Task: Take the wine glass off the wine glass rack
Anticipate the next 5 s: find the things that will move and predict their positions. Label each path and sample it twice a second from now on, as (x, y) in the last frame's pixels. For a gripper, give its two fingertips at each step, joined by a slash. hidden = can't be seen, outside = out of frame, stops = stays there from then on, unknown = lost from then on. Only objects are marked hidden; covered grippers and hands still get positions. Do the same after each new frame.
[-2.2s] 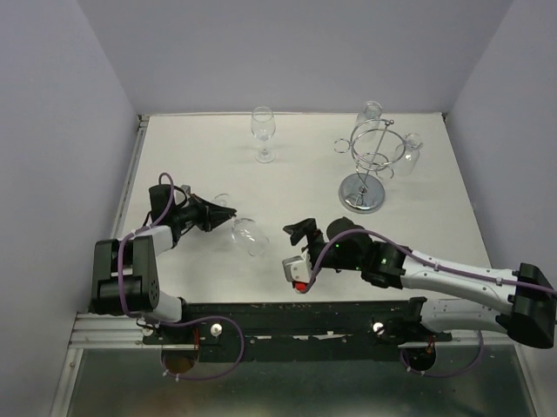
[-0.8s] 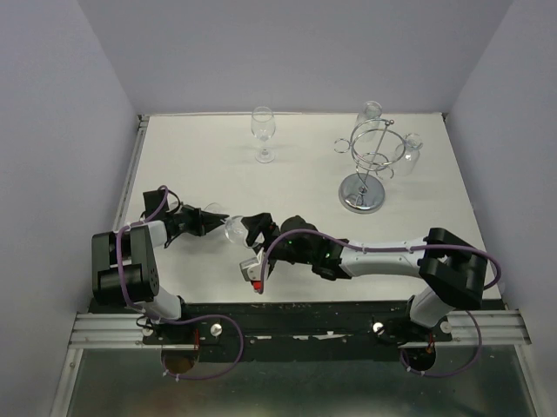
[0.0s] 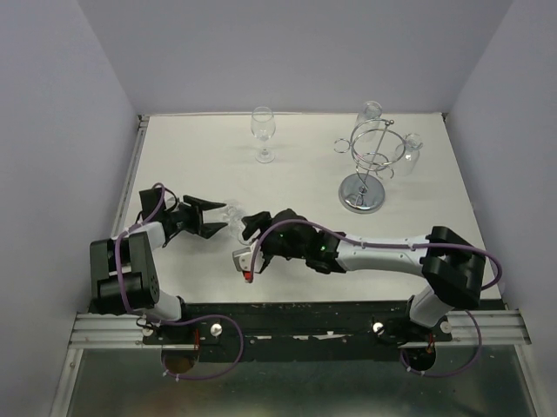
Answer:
clear stemmed wine glass: (237, 221) hidden (272, 188) (280, 143) (289, 139) (286, 141) (290, 137) (289, 136) (289, 134) stops
robot's left gripper: (226, 221)/(225, 204) (215, 217)/(212, 199) (207, 218)/(206, 203) (194, 211)/(198, 198) (188, 220)/(195, 210) (186, 227)/(195, 216) stops
robot's right gripper: (249, 241)/(242, 219) (253, 207)/(255, 181) (269, 189)/(276, 165) (273, 143)/(285, 122) (282, 130)/(296, 113) (281, 130)/(295, 115) (284, 128)/(298, 115) (283, 129)/(297, 116) (282, 124)/(297, 113) (284, 122)/(301, 110) (282, 119)/(301, 107)

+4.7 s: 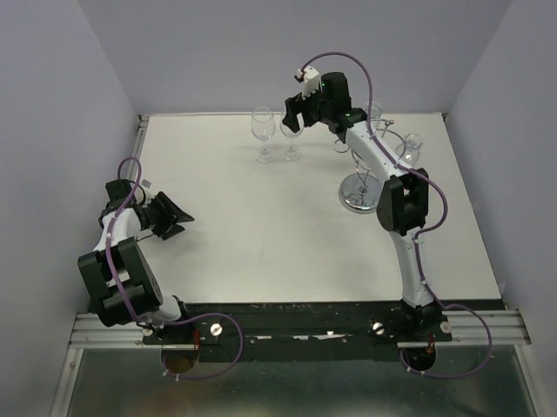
robot's left gripper: (184, 228)/(193, 218) (182, 223)/(191, 213) (197, 214)/(206, 208) (231, 217)/(241, 218) (257, 207)/(266, 217) (259, 202)/(265, 213) (260, 202)/(266, 213) (262, 194)/(267, 206) stops
robot's right gripper: (283, 122)/(301, 109) (284, 113)/(304, 100) (322, 100)/(345, 85) (416, 146)/(444, 142) (437, 169)/(457, 168) (433, 188)/(452, 183) (419, 176)/(436, 163) (414, 166)/(427, 150) (398, 169)/(408, 151) stops

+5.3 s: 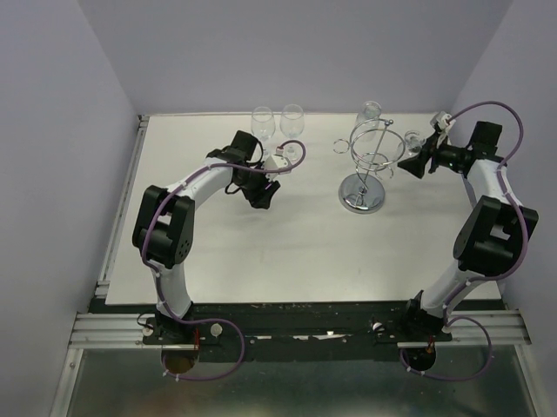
small clear wine glass: (411, 151) (420, 149) (426, 161) (406, 174) (361, 182) (322, 188) (316, 187) (311, 189) (310, 189) (309, 190) (294, 218)
robot's left gripper: (263, 196)/(269, 207) (262, 202)/(268, 213) (259, 194)/(266, 206) (256, 197)/(263, 211) (270, 173)/(280, 191) (286, 161)/(289, 183) (301, 172)/(301, 188) (309, 169)/(309, 184) (311, 177)/(311, 178) (308, 178)/(308, 178) (285, 202)/(285, 202)
robot's right gripper: (399, 163)/(410, 149) (408, 159)/(422, 147) (416, 172)/(432, 161) (404, 185)/(420, 170) (360, 196)/(369, 175) (316, 205)/(321, 191) (306, 207)/(313, 193) (300, 208)/(306, 192) (300, 207)/(306, 192) (300, 209)/(308, 191) (316, 205)/(325, 180)

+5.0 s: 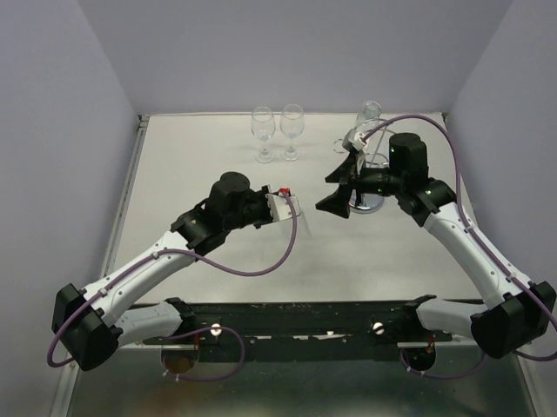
small clear wine glass: (294, 217) (287, 227) (287, 222) (288, 226) (288, 231) (290, 233) (291, 233) (295, 234) (287, 226) (271, 199) (261, 190)
robot's left gripper: (285, 203)/(285, 203) (273, 214)/(273, 214) (277, 214)/(277, 214) (281, 221)/(281, 221) (286, 228)/(286, 228) (291, 232)/(291, 232) (291, 232)/(291, 232) (281, 229)/(285, 231) (261, 200)/(272, 206) (212, 186)/(232, 198) (219, 190)/(237, 202)
robot's right gripper: (316, 205)/(325, 180) (331, 215)/(338, 183) (321, 233)/(319, 199) (308, 238)/(300, 207) (304, 244)/(293, 216) (299, 251)/(287, 223) (297, 251)/(288, 227) (298, 247)/(297, 224) (285, 238)/(290, 218) (265, 205)/(273, 188) (263, 195)/(275, 175)

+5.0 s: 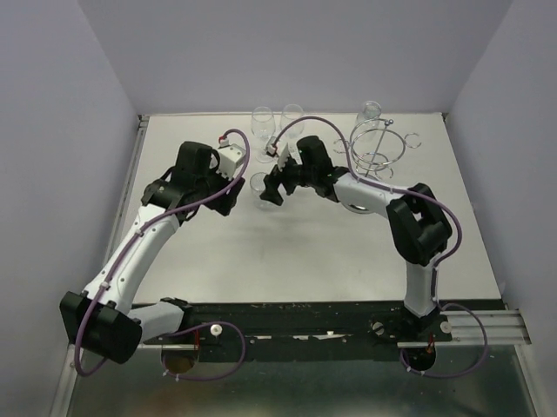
small clear wine glass: (261, 190) (261, 189) (259, 185) (258, 181) (258, 177) (258, 174) (260, 171) (262, 164) (261, 160) stops
robot's left gripper: (218, 190)/(236, 203) (239, 176)/(256, 183) (244, 176)/(259, 182) (241, 161)/(257, 167) (236, 149)/(253, 156) (235, 186)/(251, 190) (247, 173)/(263, 177) (248, 159)/(264, 162) (244, 156)/(260, 159) (240, 153)/(257, 160) (244, 167)/(260, 175)
robot's right gripper: (261, 195)/(273, 175) (297, 199)/(309, 172) (310, 227)/(322, 202) (311, 228)/(323, 202) (311, 227)/(323, 202) (311, 226)/(323, 201) (311, 227)/(323, 201) (311, 226)/(323, 201) (310, 214)/(322, 187) (344, 119)/(369, 99) (370, 128)/(390, 121)

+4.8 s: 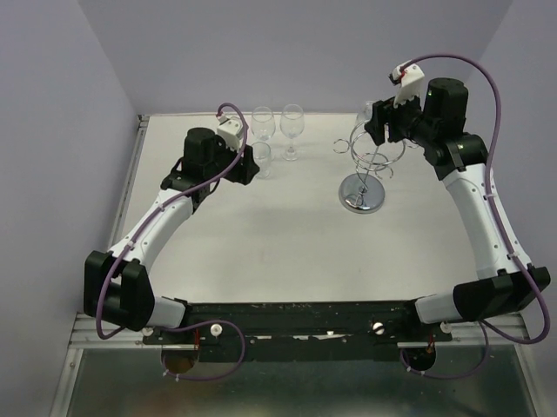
small clear wine glass: (368, 120) (368, 120) (367, 120) (365, 120) (362, 121) (354, 131) (346, 137) (343, 133) (338, 129) (335, 132) (338, 133)
robot's left gripper: (243, 161)/(259, 168) (245, 170)/(260, 178) (245, 173)/(261, 181) (245, 173)/(261, 181) (246, 174)/(262, 182) (253, 175)/(267, 184) (266, 173)/(278, 183) (284, 162)/(295, 175) (287, 164)/(297, 177) (288, 168)/(298, 182) (288, 164)/(299, 178)
robot's right gripper: (365, 125)/(387, 115) (372, 124)/(389, 119) (377, 122)/(387, 119) (384, 122)/(385, 121) (383, 122)/(383, 122) (387, 129)/(387, 129) (381, 130)/(381, 130) (380, 121)/(380, 121) (373, 117)/(373, 117) (371, 121)/(371, 120) (371, 126)/(378, 109)

